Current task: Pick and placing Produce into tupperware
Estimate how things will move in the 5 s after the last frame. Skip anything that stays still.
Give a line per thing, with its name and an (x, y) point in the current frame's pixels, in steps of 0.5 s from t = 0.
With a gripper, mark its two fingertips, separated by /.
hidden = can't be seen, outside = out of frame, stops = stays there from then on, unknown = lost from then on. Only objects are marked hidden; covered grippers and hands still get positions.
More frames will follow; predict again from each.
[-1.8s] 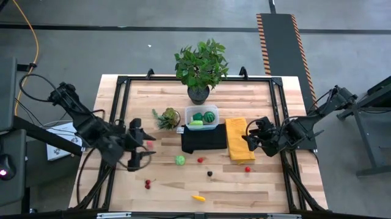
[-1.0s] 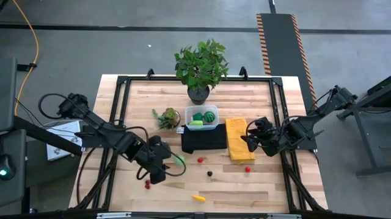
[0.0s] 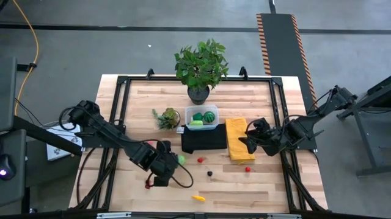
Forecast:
robot's left gripper: (172, 157)/(172, 171) (178, 149)/(179, 163) (180, 153)/(180, 167) stops

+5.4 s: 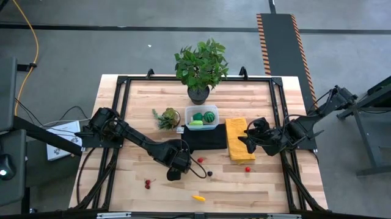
robot's left gripper: (179, 154)/(179, 167) (180, 154)/(179, 166) (180, 156)/(179, 165) (179, 156)/(179, 165) (179, 156)/(179, 165) (179, 156)/(179, 165) (179, 156)/(179, 165) (179, 156)/(179, 165) (184, 156)/(184, 165) (193, 152)/(193, 162) (195, 137)/(196, 147)

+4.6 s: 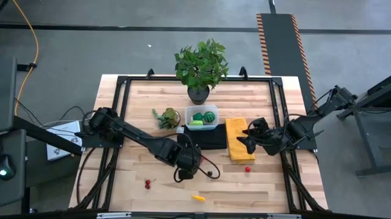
robot's left gripper: (193, 150)/(194, 160) (195, 134)/(197, 144) (195, 120)/(197, 129) (195, 113)/(198, 122) (197, 110)/(201, 119) (197, 106)/(202, 114) (198, 108)/(204, 115) stops

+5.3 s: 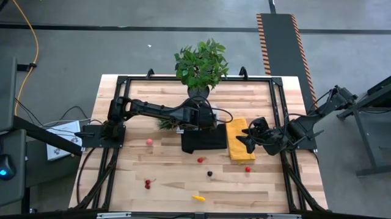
robot's left gripper: (199, 108)/(205, 116) (200, 113)/(205, 120) (201, 112)/(204, 117) (200, 122)/(202, 125) (185, 131)/(185, 131) (162, 131)/(162, 131) (143, 130)/(143, 130) (144, 145)/(144, 145) (146, 150)/(146, 150) stops
robot's right gripper: (236, 137)/(241, 131) (236, 137)/(241, 131) (236, 136)/(241, 131) (234, 138)/(239, 132) (231, 143)/(234, 137) (225, 146)/(227, 139) (211, 155)/(215, 147) (208, 162)/(214, 153) (208, 168)/(217, 160) (211, 174)/(220, 168) (207, 176)/(216, 171)

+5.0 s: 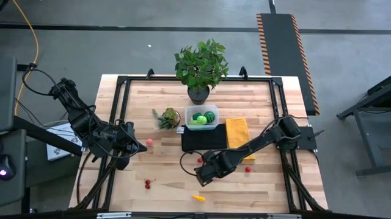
robot's right gripper: (207, 176)/(216, 171) (204, 176)/(213, 170) (206, 177)/(214, 171) (206, 177)/(215, 172) (207, 175)/(212, 172) (207, 175)/(212, 172) (207, 175)/(212, 172) (208, 174)/(213, 171) (209, 174)/(212, 172) (207, 175)/(210, 172) (203, 174)/(206, 171)

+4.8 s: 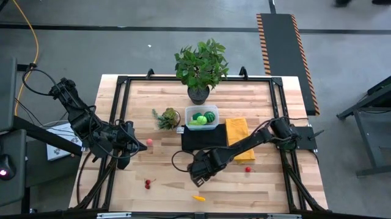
robot's right gripper: (205, 175)/(208, 173) (201, 165)/(203, 163) (198, 151)/(201, 148) (198, 138)/(201, 135) (198, 125)/(201, 123) (196, 118)/(199, 115) (194, 115)/(197, 113) (194, 115)/(197, 112) (193, 114)/(196, 111) stops

